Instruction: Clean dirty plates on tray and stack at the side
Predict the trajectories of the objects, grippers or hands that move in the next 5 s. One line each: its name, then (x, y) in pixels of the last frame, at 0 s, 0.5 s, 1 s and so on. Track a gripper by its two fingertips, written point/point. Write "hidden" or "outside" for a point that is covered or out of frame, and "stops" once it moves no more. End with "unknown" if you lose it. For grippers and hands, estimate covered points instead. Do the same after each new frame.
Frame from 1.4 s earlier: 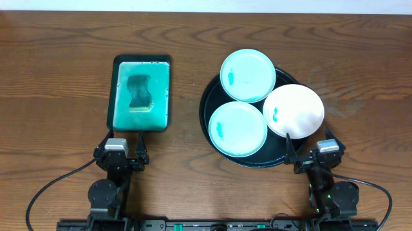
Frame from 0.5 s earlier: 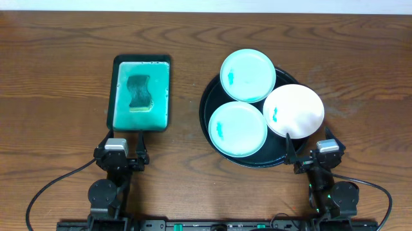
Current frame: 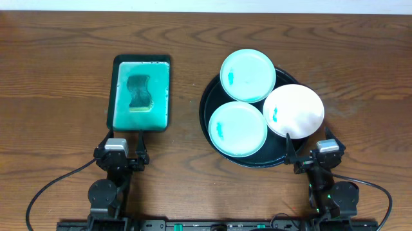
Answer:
robot's left gripper: (114, 131)/(141, 131) (116, 129)/(142, 130) (104, 119)/(137, 124) (134, 68)/(161, 76) (134, 81)/(157, 76) (131, 100)/(153, 96) (128, 100)/(150, 95) (138, 102)/(145, 101) (130, 99)/(152, 93) (136, 88)/(145, 86) (130, 88)/(152, 83)

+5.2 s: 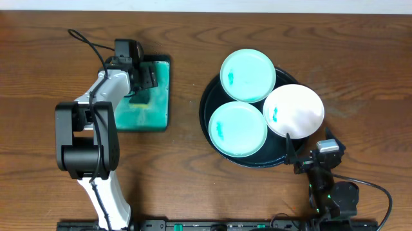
green and yellow sponge: (139, 90) (141, 88) (141, 87) (140, 86) (139, 85) (133, 80) (144, 102) (147, 106) (147, 106) (144, 98) (141, 97)
robot's left gripper: (130, 83)/(152, 79) (140, 81)/(142, 80) (128, 85)/(147, 82) (130, 93)/(151, 89) (138, 87)/(141, 87) (131, 76)/(133, 75) (143, 106)/(146, 105) (137, 103)/(154, 99) (141, 103)/(150, 101) (141, 93)/(143, 92) (131, 71)/(133, 71)

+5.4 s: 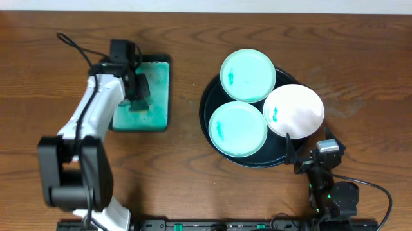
green and yellow sponge: (138, 96) (135, 81) (170, 107) (221, 124) (239, 128) (243, 124) stops
robot's left gripper: (135, 92)/(137, 91) (132, 73)/(134, 73) (153, 64)/(155, 64) (225, 116)/(227, 116) (236, 123)/(241, 122) (231, 123)/(250, 118) (223, 106)/(243, 103) (209, 100)/(230, 96) stops
robot's right gripper: (287, 135)/(322, 129) (287, 135)/(322, 129) (287, 135)/(322, 129) (287, 135)/(322, 129) (287, 135)/(322, 129) (288, 135)/(323, 129) (299, 132)/(342, 119) (266, 121)/(293, 111) (259, 119)/(271, 118) (263, 135)/(277, 136) (258, 138)/(272, 139)

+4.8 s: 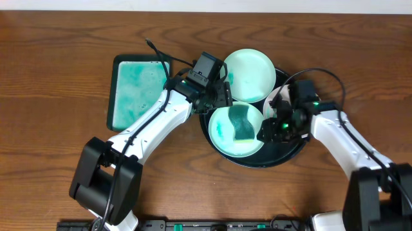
green and yellow sponge: (241, 123) (241, 123) (241, 123) (243, 124) (244, 124) (244, 124) (241, 122) (237, 120) (235, 118) (235, 119) (220, 114)
mint green plate: (238, 129) (238, 129) (238, 129) (239, 129) (239, 129) (239, 129) (236, 126) (232, 122) (229, 120) stops
mint green plate: (248, 76) (248, 76) (248, 76) (248, 76) (248, 76) (248, 76) (252, 75) (257, 74) stops
white plate: (294, 111) (296, 107) (298, 104) (298, 104) (298, 104) (298, 104) (298, 108) (299, 113) stops
robot's left gripper: (208, 100)/(230, 97) (208, 100)/(230, 97) (212, 105)/(228, 103) (226, 115)/(243, 115) (229, 123)/(245, 122) (230, 123)/(245, 122) (230, 121)/(242, 120) (224, 112)/(239, 112) (228, 112)/(241, 115) (231, 116)/(237, 117) (217, 114)/(218, 114)
robot's right gripper: (258, 138)/(271, 139) (256, 128)/(271, 128) (260, 123)/(266, 123) (263, 120)/(264, 121) (259, 114)/(265, 114) (262, 120)/(264, 120) (258, 121)/(258, 121) stops

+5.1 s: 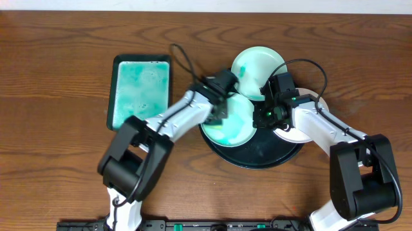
green and yellow sponge: (216, 113) (205, 107) (222, 108) (213, 101) (194, 93) (164, 85) (144, 89) (139, 96) (136, 100) stops
mint green plate: (229, 120) (223, 114) (224, 115) (223, 114) (223, 113) (223, 113) (223, 113) (222, 113) (221, 115) (226, 110) (248, 80)
white plate: (299, 116) (292, 124) stops
robot's left gripper: (209, 112)/(210, 112) (203, 103)/(204, 103) (228, 112)/(229, 112) (204, 107)/(206, 107) (188, 79)/(190, 78) (151, 75)/(153, 75) (136, 86)/(138, 85) (130, 94)/(136, 91) (123, 91)/(137, 83) (114, 85)/(136, 72) (113, 85)/(136, 72)
robot's right gripper: (256, 122)/(256, 122) (252, 120)/(252, 120) (254, 120)/(254, 120) (254, 121)/(254, 121) (249, 111)/(255, 110) (248, 111)/(256, 111) (245, 115)/(254, 114) (240, 117)/(249, 116) (247, 115)/(247, 115) (252, 101)/(252, 101) (260, 73)/(260, 73)

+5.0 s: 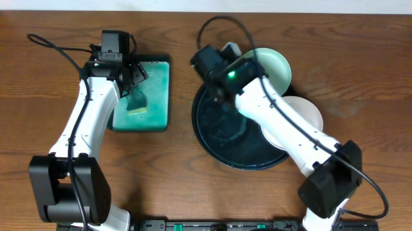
mint green plate: (248, 80) (247, 83) (243, 90) (245, 91) (276, 87) (314, 82) (344, 79) stops
robot's right gripper: (260, 73)/(260, 73) (244, 66)/(244, 66) (241, 68)/(241, 68) (261, 75)/(261, 75) (333, 58)/(333, 58) (373, 85)/(373, 85) (366, 86)/(377, 99) (358, 48)/(379, 57) (281, 58)/(305, 55) (275, 76)/(295, 77) (277, 81)/(297, 84)

